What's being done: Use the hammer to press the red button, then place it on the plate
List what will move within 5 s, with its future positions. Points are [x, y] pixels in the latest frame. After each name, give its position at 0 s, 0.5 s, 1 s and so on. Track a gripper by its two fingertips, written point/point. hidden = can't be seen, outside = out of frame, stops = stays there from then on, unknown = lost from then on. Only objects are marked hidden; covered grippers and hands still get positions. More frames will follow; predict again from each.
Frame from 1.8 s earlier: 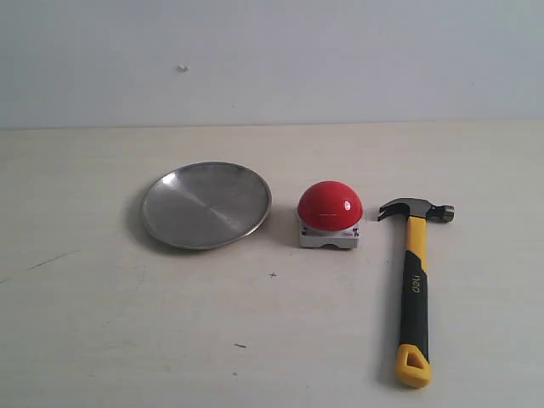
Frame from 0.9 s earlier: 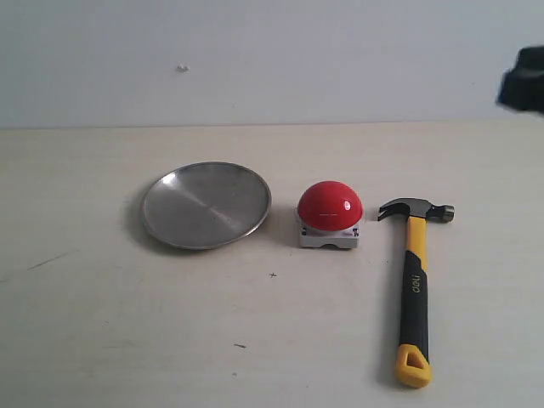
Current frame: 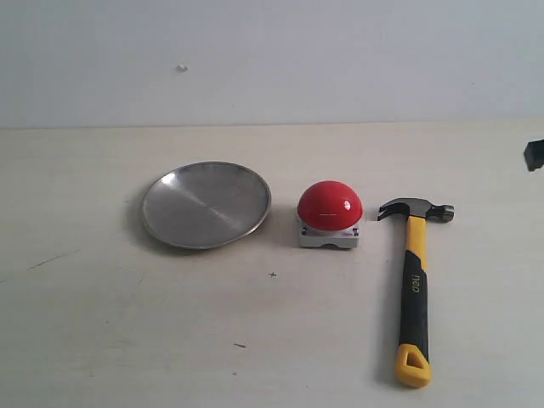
black and yellow hammer: [415, 287] [415, 287] [415, 287] [415, 287] [415, 287] [417, 280] [446, 242] [509, 174] hidden hidden hidden
robot's right gripper: outside [446, 227]/[446, 227] [421, 231]/[442, 234] [397, 241]/[440, 249] [396, 242]/[435, 250] [405, 241]/[428, 246] [421, 183]/[445, 187] [503, 58]/[534, 63] outside outside outside

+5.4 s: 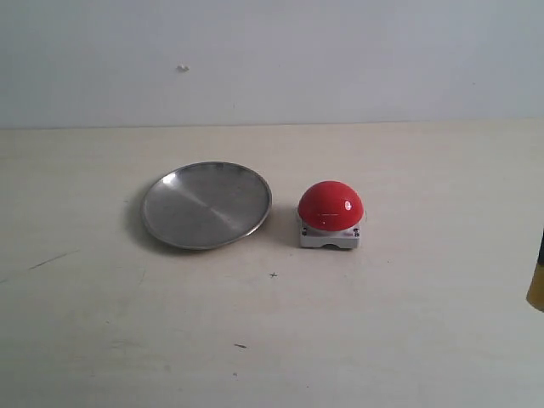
black and yellow hammer: [542, 229] [536, 174] [535, 173] [533, 168] [529, 164] [525, 161] [499, 131] [457, 98] [316, 133] [319, 147] [307, 185]
robot's left gripper: outside [367, 230]/[389, 286] [503, 154]/outside [542, 177]/outside outside outside [539, 174]/outside [466, 112]/[496, 115] [297, 152]/[321, 160] [313, 161]/[337, 172] [301, 202]/[323, 215]
robot's right gripper: outside [541, 27]/outside [541, 33]/outside [541, 32]/outside [542, 31]/outside outside [535, 37]/outside outside outside outside outside

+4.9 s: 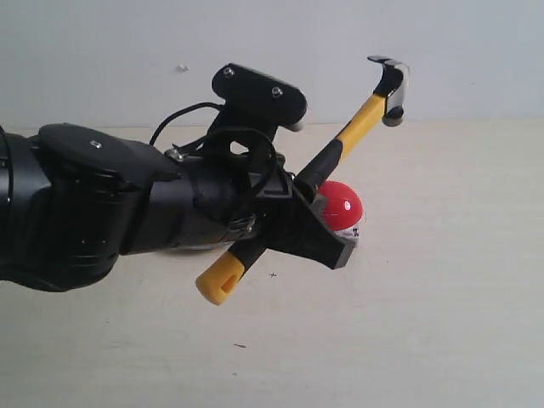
black and yellow hammer: [311, 176] [287, 208] [265, 219] [247, 224] [252, 210] [269, 201] [266, 188] [213, 108] [161, 133] [178, 170] [193, 182]
robot's left gripper: [305, 192]/[327, 205] [291, 218]/[312, 231] [263, 227]/[283, 240] [238, 234]/[257, 243] [251, 232]/[270, 241] [262, 204]/[282, 212] [281, 206]/[301, 214] [215, 116]/[239, 119] [179, 156]/[198, 153] [193, 186]/[208, 184] [199, 207]/[213, 205]

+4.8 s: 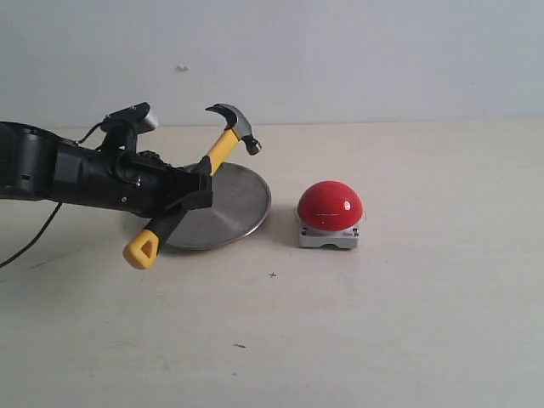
black and yellow hammer: [194, 182] [192, 183] [203, 188] [202, 190] [205, 196] [211, 202] stops
robot's left gripper: [200, 199]/[214, 198] [196, 199]/[210, 197] [205, 208]/[220, 206] [205, 207]/[219, 206] [206, 215]/[220, 214] [199, 215]/[227, 213] [173, 178]/[208, 176] [155, 171]/[156, 171] [56, 186]/[57, 186] outside outside

